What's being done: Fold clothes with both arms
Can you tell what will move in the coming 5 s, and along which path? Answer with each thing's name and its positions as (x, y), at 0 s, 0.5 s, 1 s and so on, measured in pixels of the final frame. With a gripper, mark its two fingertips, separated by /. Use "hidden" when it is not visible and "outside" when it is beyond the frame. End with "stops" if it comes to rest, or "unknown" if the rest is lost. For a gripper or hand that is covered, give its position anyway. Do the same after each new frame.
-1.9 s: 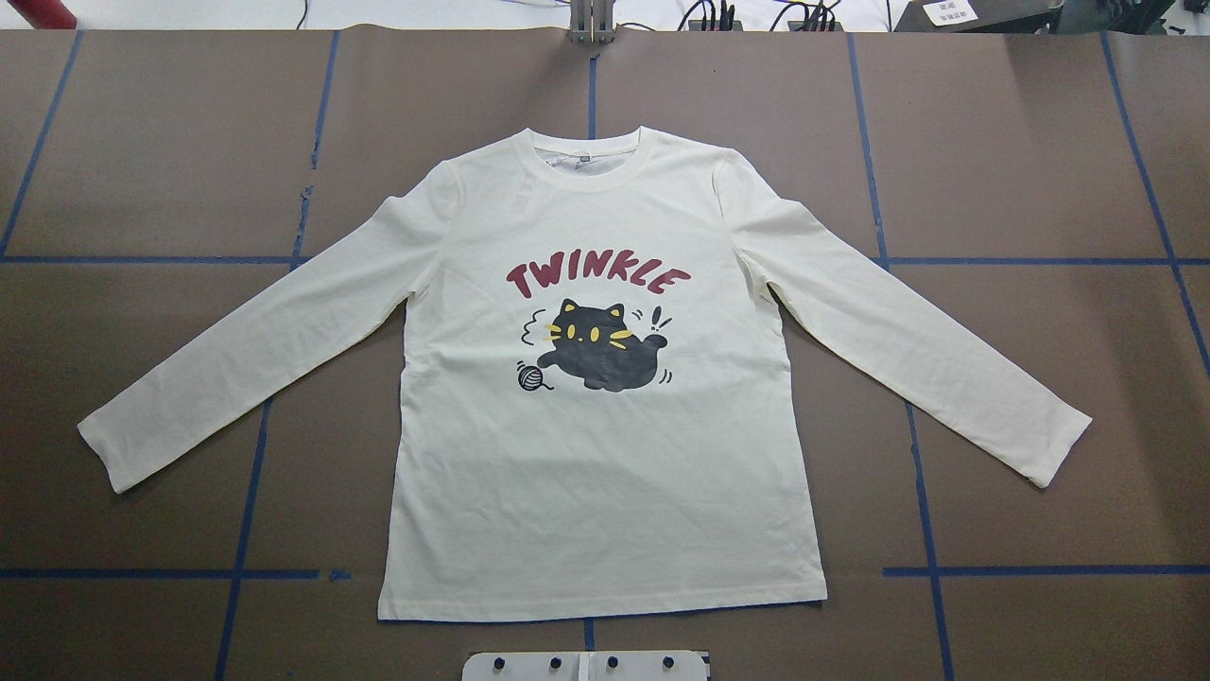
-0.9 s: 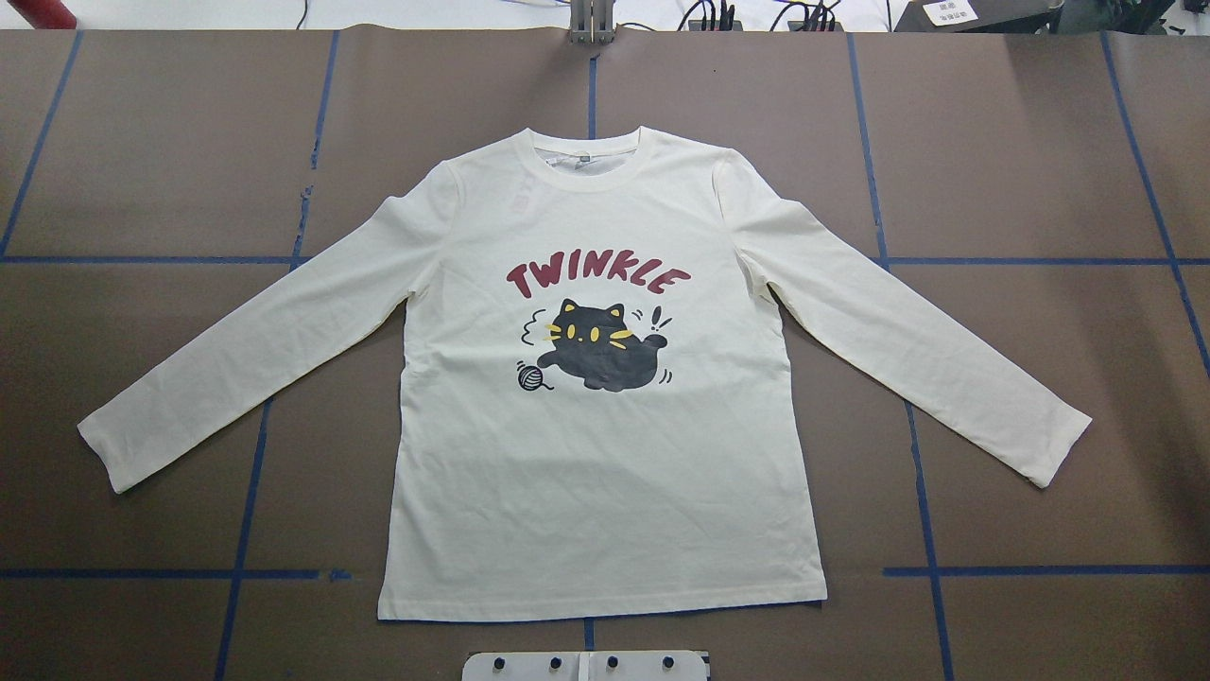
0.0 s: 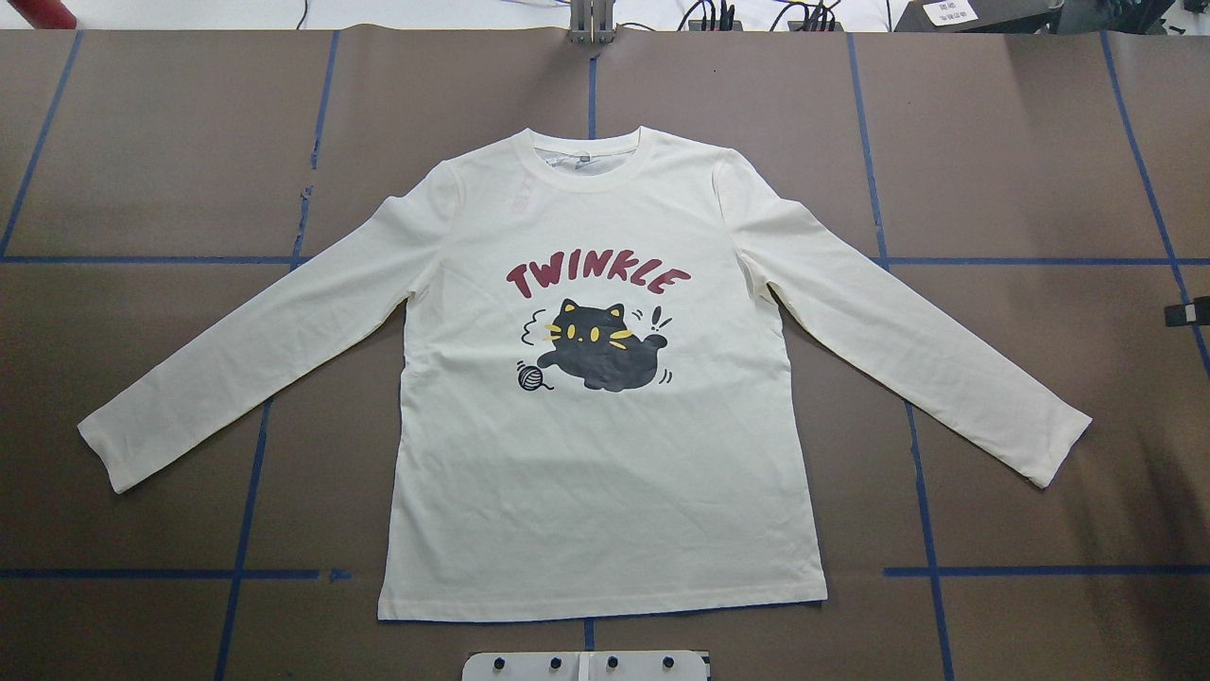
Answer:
white long-sleeve cat shirt: (592, 373) (592, 373) (592, 373) (592, 373) (592, 373) (592, 373) (592, 373) (589, 372) (578, 369) (563, 373) (558, 374)
robot's right gripper: (1169, 316)/outside (1092, 374)/(1141, 379) (1078, 400)/(1119, 406) (1071, 410)/(1108, 416) (1068, 420)/(1103, 425) (1068, 420)/(1100, 425) (1065, 413)/(1066, 413) (1020, 371)/(1021, 371) (883, 261)/(883, 261) (736, 129)/(737, 130) (567, 116)/(567, 116)

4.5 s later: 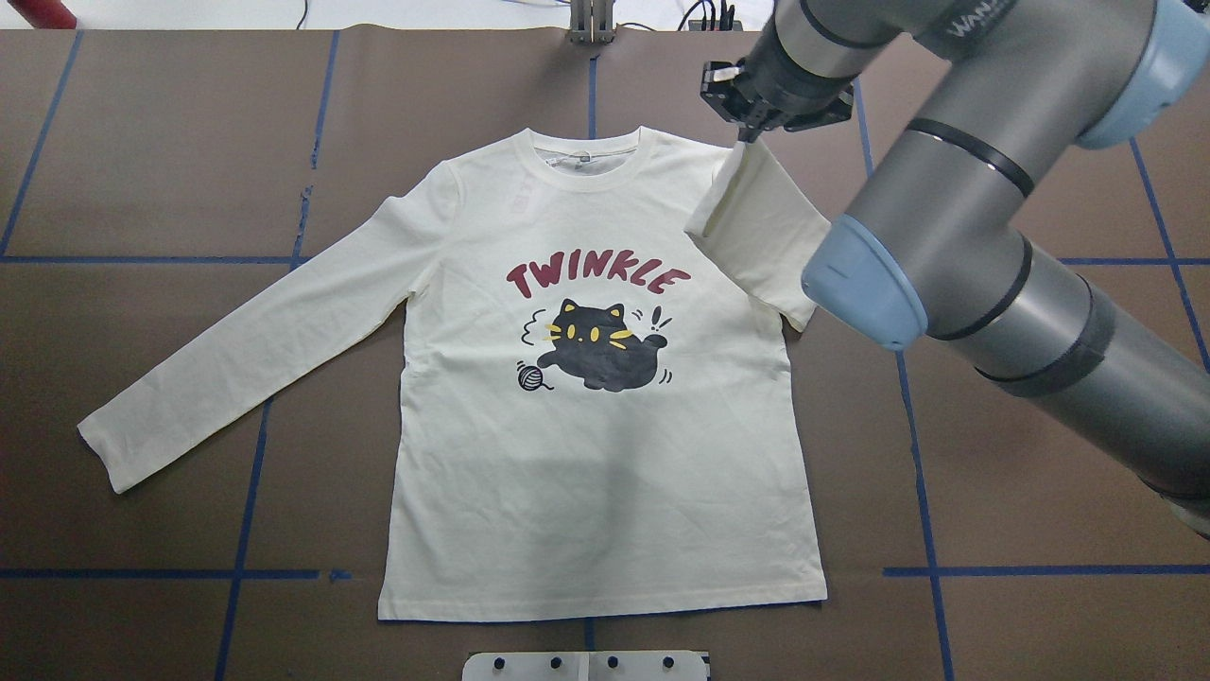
robot's left gripper: outside outside outside outside outside outside outside/(44, 274) (59, 328)/(102, 379) (97, 396)/(133, 451) (99, 440)/(128, 499) (98, 446)/(126, 506)
robot's right gripper: (739, 131)/(740, 132) (570, 114)/(570, 114) (466, 201)/(467, 201) (405, 202)/(428, 208) (384, 164)/(454, 183) (484, 98)/(563, 111) (695, 69)/(773, 66) (914, 95)/(987, 82) (1024, 153)/(1098, 136) (1041, 164)/(1115, 148) (1048, 167)/(1123, 150)

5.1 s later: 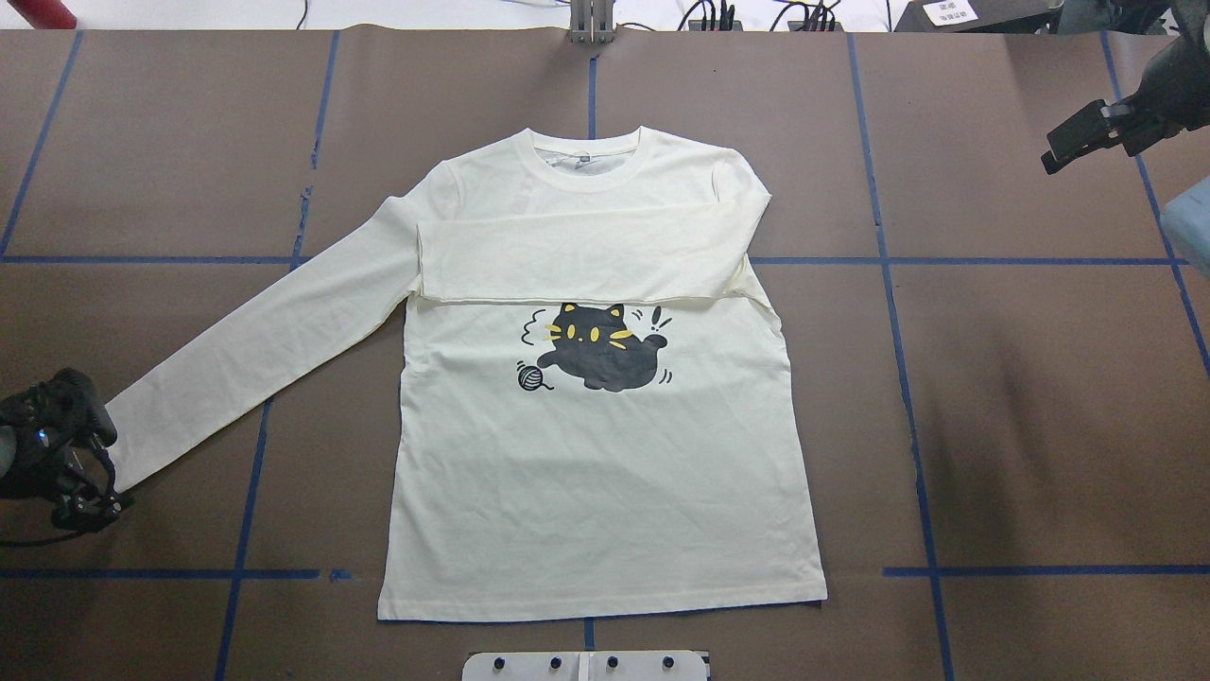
white long-sleeve cat shirt: (556, 376) (556, 376) (556, 376) (558, 376) (564, 375) (570, 374) (578, 372) (589, 374) (597, 378) stops
robot's left gripper: (97, 445)/(126, 504) (97, 440)/(127, 499) (101, 444)/(130, 502) (115, 454)/(129, 480) (131, 435)/(132, 437) (158, 341)/(160, 342) (219, 205)/(220, 207) (361, 97)/(364, 98) (553, 91)/(555, 92) (646, 154)/(648, 154) (673, 202)/(692, 210)
robot's right gripper: (1048, 167)/(1123, 150) (1050, 167)/(1125, 151) (1051, 169)/(1126, 153) (1053, 169)/(1128, 153) (1054, 167)/(1130, 150) (1057, 170)/(1132, 154) (1060, 171)/(1135, 155) (1066, 168)/(1142, 153) stops

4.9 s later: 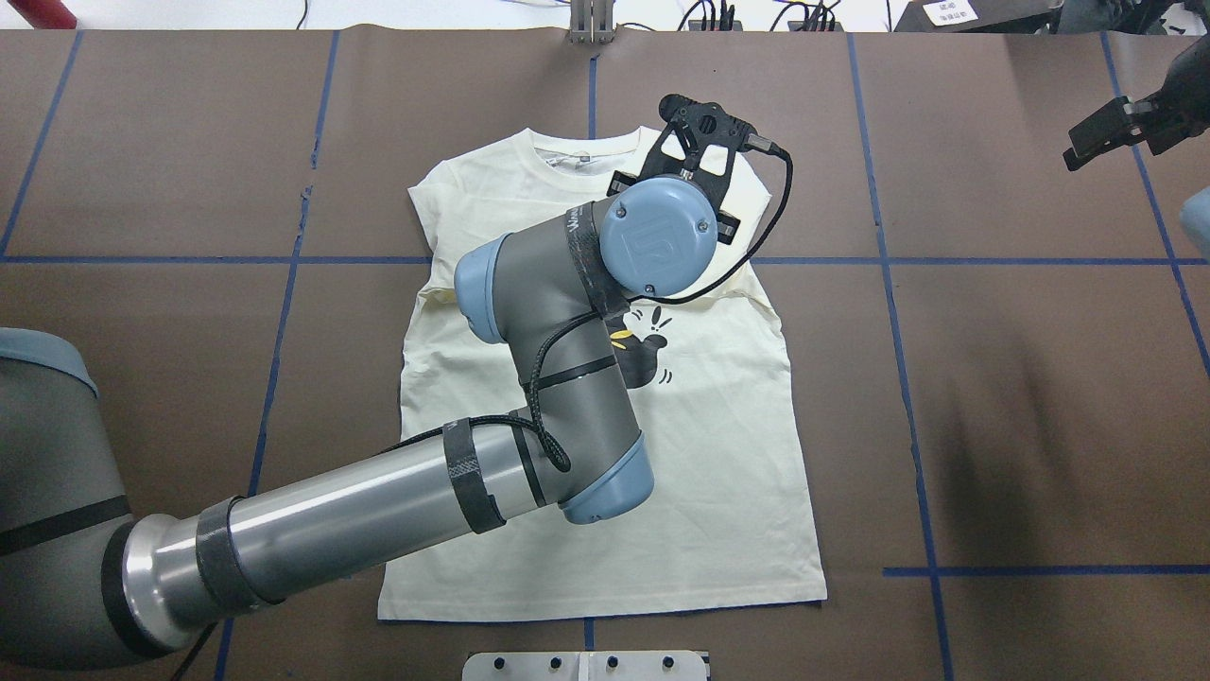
robot's left gripper: (672, 198)/(682, 202) (671, 220)/(734, 239) (624, 193)/(694, 213) (496, 131)/(560, 161) (354, 75)/(410, 119) (301, 61)/(354, 109) stops
robot's right gripper: (1071, 163)/(1148, 148) (1067, 161)/(1144, 146) (1023, 160)/(1096, 141) (896, 161)/(968, 148) (767, 191)/(835, 168) (671, 226)/(731, 196) (630, 236)/(672, 209) (637, 240)/(666, 217) (638, 245)/(666, 221) (652, 246)/(671, 229) (672, 235)/(672, 235)

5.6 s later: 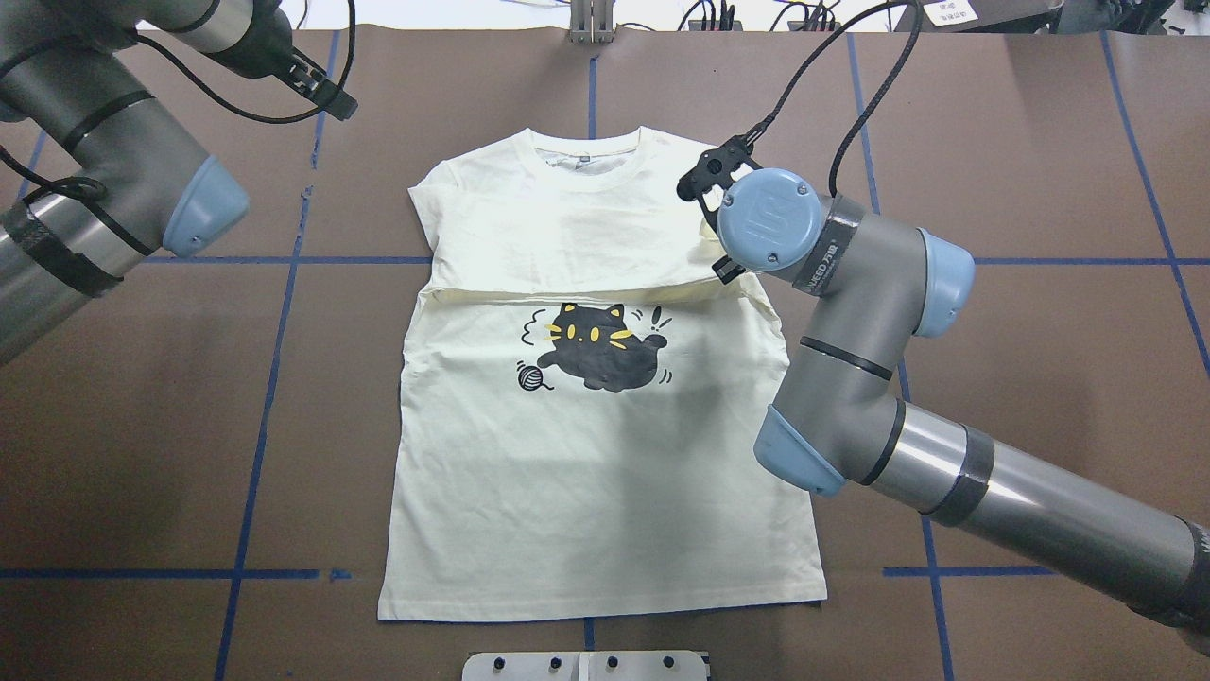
robot's left gripper: (296, 65)/(350, 111) (293, 68)/(348, 114) (289, 83)/(348, 123) (299, 205)/(365, 228) (330, 339)/(400, 348) (373, 506)/(433, 500) (381, 610)/(427, 601) (378, 618)/(418, 610) (380, 618)/(420, 610) (384, 616)/(423, 609) (376, 615)/(412, 609)
robot's right gripper: (761, 246)/(761, 246) (783, 243)/(785, 242) (753, 240)/(808, 218) (734, 252)/(808, 251) (756, 372)/(829, 395) (756, 482)/(826, 511) (776, 520)/(843, 545) stops

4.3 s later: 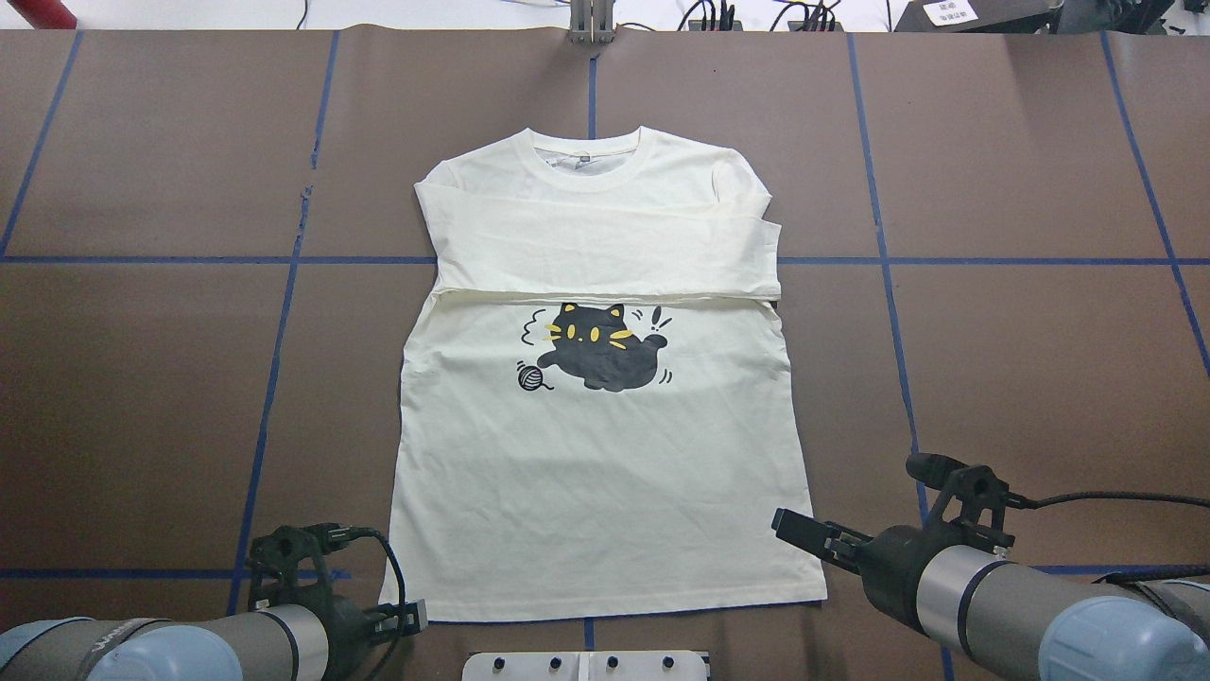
robot's left gripper: (382, 617)/(421, 609) (376, 614)/(413, 608) (378, 614)/(414, 608) (375, 609)/(411, 603) (373, 610)/(410, 604) (373, 610)/(408, 604) (380, 608)/(411, 603) (397, 604)/(407, 602) (403, 596)/(404, 596) (408, 577)/(409, 577) (408, 556)/(409, 556)
robot's right gripper: (777, 518)/(844, 542) (776, 517)/(842, 542) (776, 517)/(842, 541) (776, 516)/(842, 541) (776, 516)/(843, 541) (776, 516)/(843, 541) (777, 515)/(843, 540) (777, 515)/(843, 540) (779, 517)/(846, 541) (796, 527)/(858, 559) (814, 546)/(868, 575)

